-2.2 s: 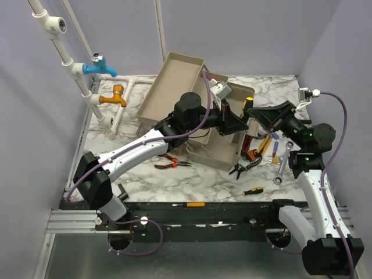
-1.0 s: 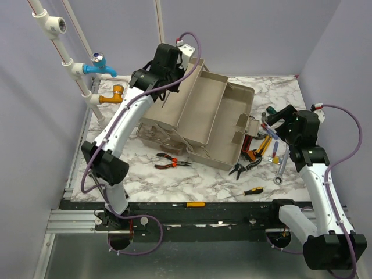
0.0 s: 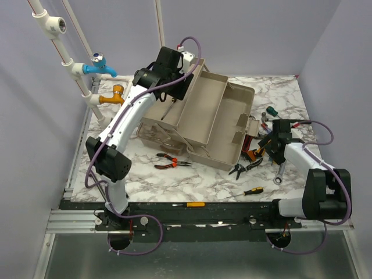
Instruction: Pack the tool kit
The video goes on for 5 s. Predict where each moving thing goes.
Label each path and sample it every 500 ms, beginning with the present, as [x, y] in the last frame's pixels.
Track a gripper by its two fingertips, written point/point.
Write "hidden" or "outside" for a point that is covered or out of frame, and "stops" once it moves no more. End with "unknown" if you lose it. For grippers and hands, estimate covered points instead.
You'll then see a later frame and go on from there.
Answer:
orange utility knife: [263, 146] [264, 147] [266, 148] [266, 148] [266, 148] [269, 144] [267, 130] [254, 114] [252, 112] [253, 113] [248, 113]
robot's left gripper: [170, 87]/[183, 93] [158, 85]/[176, 93] [170, 96]/[186, 104] [171, 102]/[186, 112] [170, 100]/[185, 111] [170, 100]/[185, 111] [182, 106]/[195, 116] [222, 122]/[231, 132] [246, 120]/[255, 129] [249, 125]/[250, 126] [226, 122]/[229, 123]
robot's right gripper: [263, 146]/[274, 158] [265, 144]/[268, 147] [267, 135]/[274, 143] [264, 141]/[273, 151] [264, 141]/[272, 150] [269, 142]/[272, 146] [275, 121]/[279, 125] [251, 112]/[254, 113] [249, 113]/[251, 114] [251, 113]/[253, 115] [255, 113]/[263, 120]

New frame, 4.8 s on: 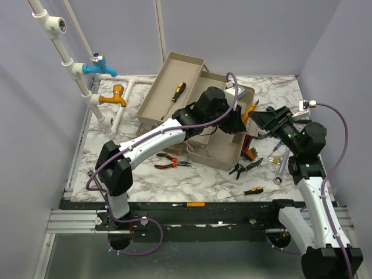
orange utility knife: [248, 113] hidden hidden [207, 120] [206, 120] [206, 120] [206, 120] [206, 120] [206, 120] hidden hidden
small black and yellow screwdriver: [246, 193] [246, 193] [246, 193] [246, 193] [246, 193] [246, 193] [246, 187] [245, 158] [237, 132] [233, 126] [228, 127]
robot's left gripper: [242, 126]/[245, 127] [203, 114]/[206, 115] [195, 116]/[206, 120] [195, 113]/[210, 121] [184, 123]/[200, 133] [181, 124]/[197, 135] [181, 124]/[197, 135] [196, 131]/[208, 145] [212, 131]/[223, 144] [226, 124]/[234, 133] [232, 130]/[233, 130]
robot's right gripper: [251, 112]/[258, 117] [262, 119]/[273, 131] [272, 140]/[282, 154] [267, 157]/[278, 171] [260, 175]/[271, 189] [250, 187]/[258, 197] [252, 188]/[256, 192] [251, 148]/[255, 151] [238, 125]/[240, 126] [234, 121]/[235, 122] [231, 120]/[236, 122]

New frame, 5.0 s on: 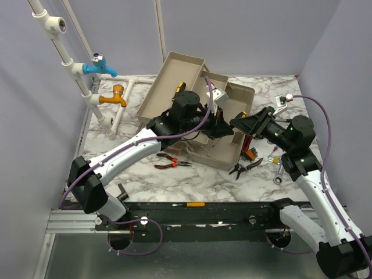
small black and yellow screwdriver: [230, 128] [212, 109] [200, 107] [195, 113] stops
black wire stripper pliers: [244, 166] [244, 166] [244, 166] [244, 166] [244, 166] [244, 166] [244, 166] [245, 165] [248, 165] [251, 167] [260, 158]
robot's left gripper: [232, 130]/[233, 130] [215, 115]/[216, 115] [202, 108]/[203, 109] [198, 106]/[211, 111] [194, 104]/[212, 116] [176, 133]/[194, 145] [166, 140]/[184, 152] [167, 139]/[185, 151] [169, 139]/[186, 152] [172, 140]/[188, 154] [172, 140]/[189, 154]
robot's right gripper: [231, 120]/[235, 122] [252, 112]/[264, 121] [266, 124]/[280, 139] [265, 152]/[276, 167] [260, 158]/[270, 170] [258, 156]/[265, 165] [257, 159]/[262, 165] [259, 161]/[260, 162] [266, 162]/[266, 162] [269, 163]/[269, 164] [280, 162]/[280, 163]

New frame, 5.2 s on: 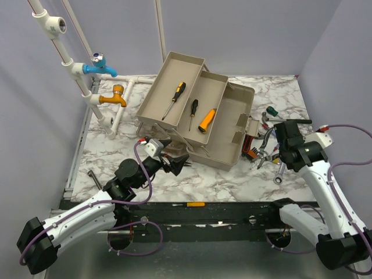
black wire stripper pliers: [267, 150] [257, 128] [237, 128] [224, 129] [220, 131] [217, 137] stops
small blue and red screwdriver: [276, 149] [276, 149] [276, 149] [276, 149] [276, 149] [276, 149] [276, 149] hidden [276, 149] [276, 148] [276, 141]
robot's right gripper: [291, 152]/[291, 153] [281, 127]/[281, 128] [256, 128]/[256, 128] [242, 126]/[242, 126] [233, 125]/[234, 126] [223, 122]/[230, 126] [238, 113]/[246, 117] [272, 130]/[284, 140] [274, 140]/[282, 149] [276, 141]/[280, 145] [282, 137]/[282, 138]

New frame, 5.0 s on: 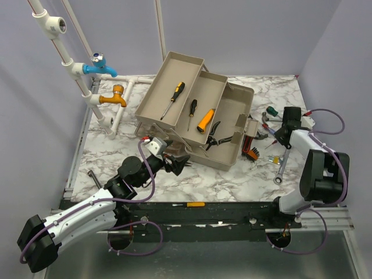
small blue and red screwdriver: [276, 142] [279, 124] [271, 115] [260, 105] [216, 98] [205, 106] stops
robot's left gripper: [174, 141]/[190, 155] [174, 141]/[190, 155] [174, 141]/[190, 155] [174, 141]/[190, 155] [171, 139]/[188, 153] [154, 124]/[172, 130] [155, 134]/[172, 139] [148, 155]/[164, 151] [155, 151]/[170, 155] [162, 155]/[176, 165] [162, 155]/[176, 166]
robot's right gripper: [281, 139]/[281, 140] [283, 121]/[284, 122] [275, 112]/[275, 112] [264, 102]/[264, 103] [218, 95]/[218, 95] [205, 98]/[208, 100] [204, 95]/[216, 100] [255, 106]/[266, 113] [274, 127]/[284, 135] [264, 123]/[277, 129] [260, 128]/[273, 130]

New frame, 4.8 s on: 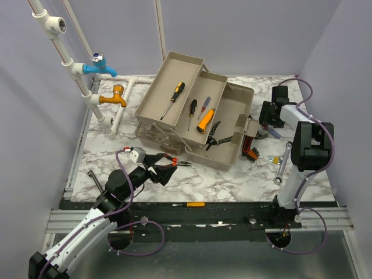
long blue and red screwdriver: [268, 129] [266, 130] [264, 128] [264, 117] [224, 102] [182, 92] [165, 92] [157, 94] stops
robot's right gripper: [262, 123]/[274, 126] [262, 128]/[267, 130] [259, 133]/[263, 134] [265, 116]/[268, 117] [219, 101]/[222, 102] [176, 88]/[179, 90] [161, 90]/[164, 92] [161, 83]/[172, 89] [187, 83]/[202, 87] [251, 92]/[267, 100] [270, 122]/[284, 131]

